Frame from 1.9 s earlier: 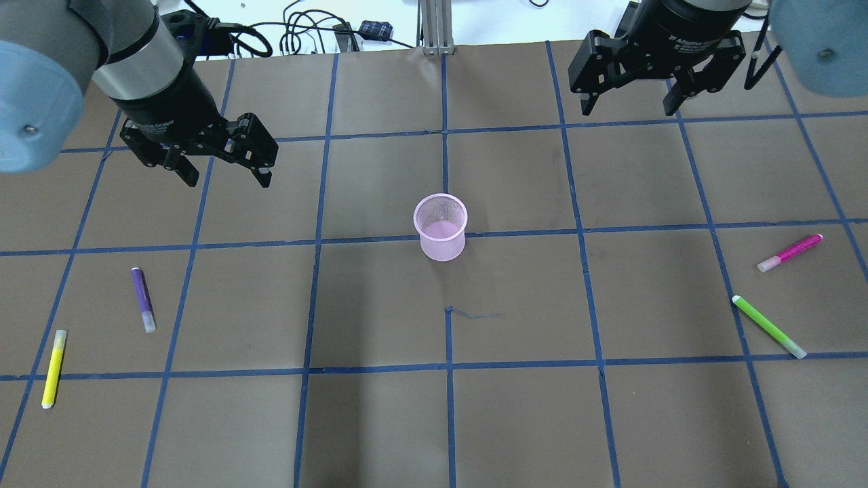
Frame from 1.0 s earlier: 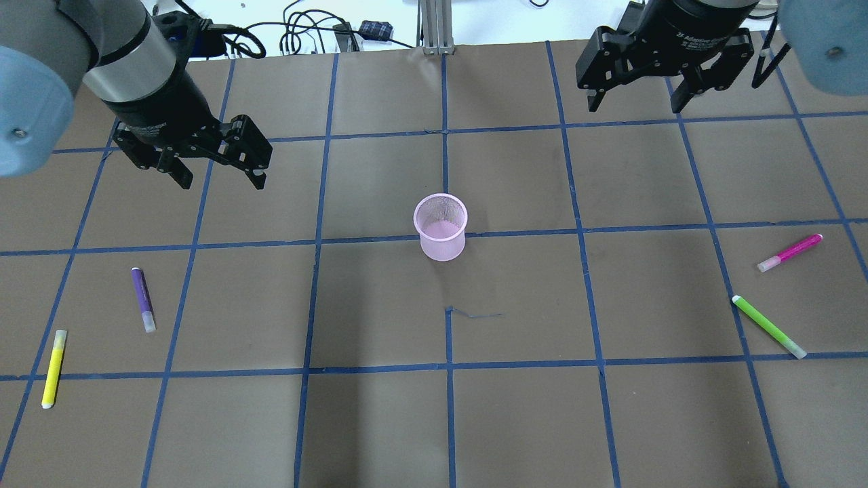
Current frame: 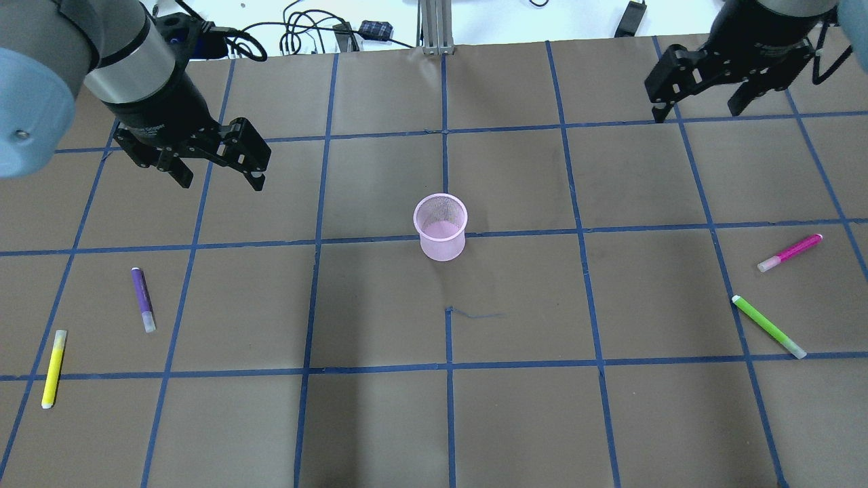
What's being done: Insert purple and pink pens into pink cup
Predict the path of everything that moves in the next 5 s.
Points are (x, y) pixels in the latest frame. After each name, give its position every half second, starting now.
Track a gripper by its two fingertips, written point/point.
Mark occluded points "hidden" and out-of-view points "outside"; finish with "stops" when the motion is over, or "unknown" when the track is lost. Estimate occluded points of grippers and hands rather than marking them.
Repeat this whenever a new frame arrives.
pink pen: (791, 252) (791, 252) (791, 252) (791, 252) (791, 252) (791, 252) (791, 252) (787, 248) (779, 238) (771, 228) (734, 202)
robot's left gripper: (194, 183)/(260, 186) (195, 175)/(260, 177) (195, 164)/(260, 166) (194, 171)/(259, 173) (156, 189)/(219, 182) (73, 210)/(132, 190) (63, 250)/(117, 227) (79, 253)/(128, 231) (97, 262)/(145, 241) (112, 274)/(151, 257) (116, 280)/(153, 264)
robot's right gripper: (662, 118)/(733, 112) (758, 152)/(813, 135) (826, 190)/(855, 160) (844, 223)/(844, 184) (834, 239)/(825, 196) (820, 246)/(800, 204) (824, 264)/(795, 226) (814, 266)/(789, 234) (804, 258)/(793, 243) (799, 247)/(794, 239) (751, 205)/(748, 197)

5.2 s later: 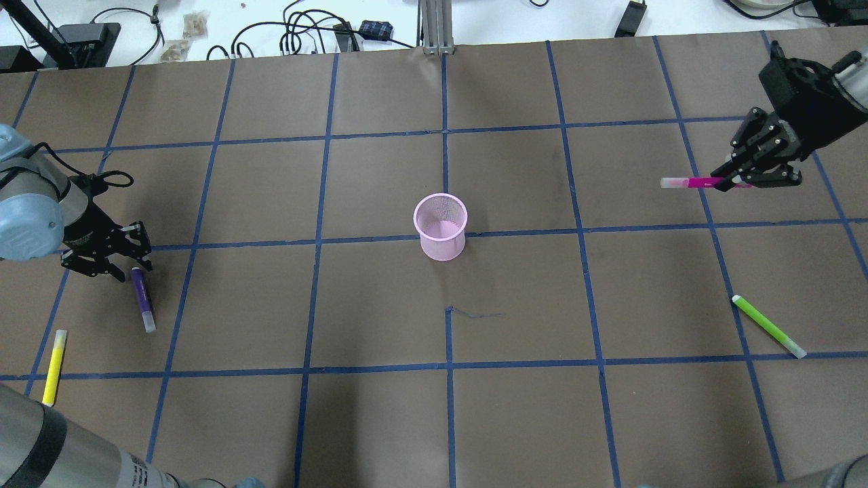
pink pen: (705, 183) (591, 168) (524, 178) (488, 197) (453, 216) hidden (442, 226) stops
purple pen: (142, 300) (142, 298) (138, 276) (131, 244) (124, 212) (134, 199) (184, 173) (287, 151) (360, 153) (415, 170) (425, 193)
robot's left gripper: (120, 279)/(152, 266) (135, 276)/(144, 272) (123, 255)/(132, 252) (104, 212)/(113, 209) (109, 182)/(119, 179) (118, 168)/(128, 165) (166, 141)/(176, 138) (269, 109)/(278, 106) (353, 123)/(362, 119) (395, 135)/(404, 131) (406, 156)/(415, 153)
robot's right gripper: (718, 188)/(715, 180) (604, 164)/(604, 155) (508, 178)/(508, 169) (480, 189)/(478, 179) (471, 197)/(468, 186) (466, 210)/(456, 170) (494, 173)/(487, 119) (593, 153)/(601, 97) (599, 152)/(650, 113) (592, 125)/(663, 110) (591, 87)/(664, 80)

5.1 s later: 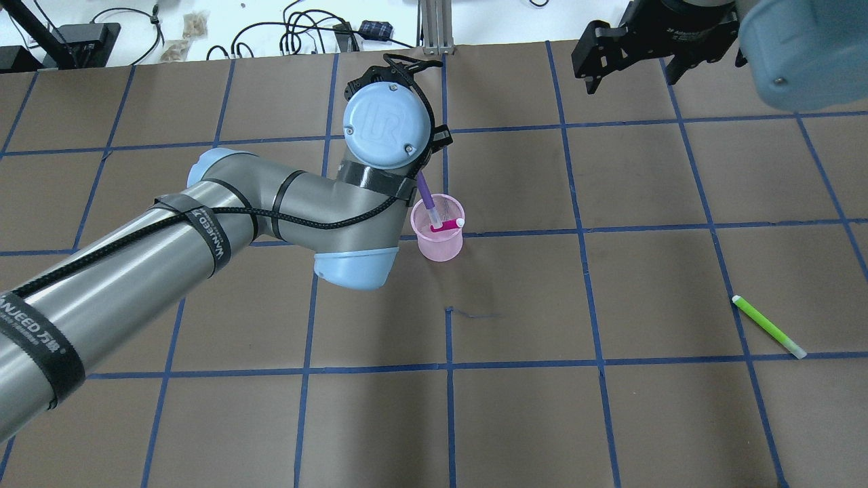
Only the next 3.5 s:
purple pen: (426, 195) hidden hidden hidden (433, 220) stops
robot's left gripper: (406, 157)/(415, 154) (414, 165)/(423, 162) (408, 175)/(416, 171) (414, 176)/(435, 168) (409, 180)/(459, 161) (370, 164)/(425, 154) (254, 150)/(313, 146) (182, 175)/(246, 174)
robot's right gripper: (591, 87)/(665, 80) (588, 92)/(661, 85) (590, 107)/(662, 101) (592, 111)/(664, 105) stops

